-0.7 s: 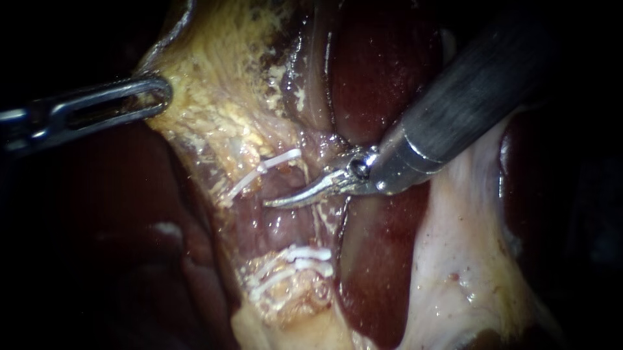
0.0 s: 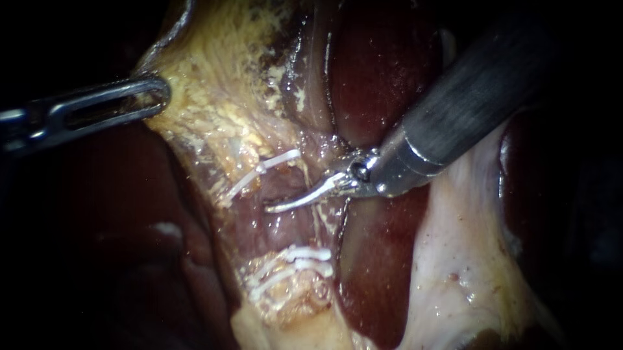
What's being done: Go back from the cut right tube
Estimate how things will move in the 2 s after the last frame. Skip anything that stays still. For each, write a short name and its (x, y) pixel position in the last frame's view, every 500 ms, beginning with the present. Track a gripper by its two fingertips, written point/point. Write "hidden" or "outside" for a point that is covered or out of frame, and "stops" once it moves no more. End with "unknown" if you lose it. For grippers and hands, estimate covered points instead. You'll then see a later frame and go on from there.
yellowish gallbladder: (234, 86) (234, 86) (234, 86) (244, 89) (270, 97)
left gripper: (170, 89)/(167, 96) (169, 89)/(166, 96) (167, 90)/(165, 97) (190, 97)/(187, 105) (246, 109)/(243, 117)
right gripper: (265, 204)/(267, 211) (270, 206)/(276, 231) (311, 180)/(324, 229) (341, 175)/(355, 229) (356, 176)/(369, 231)

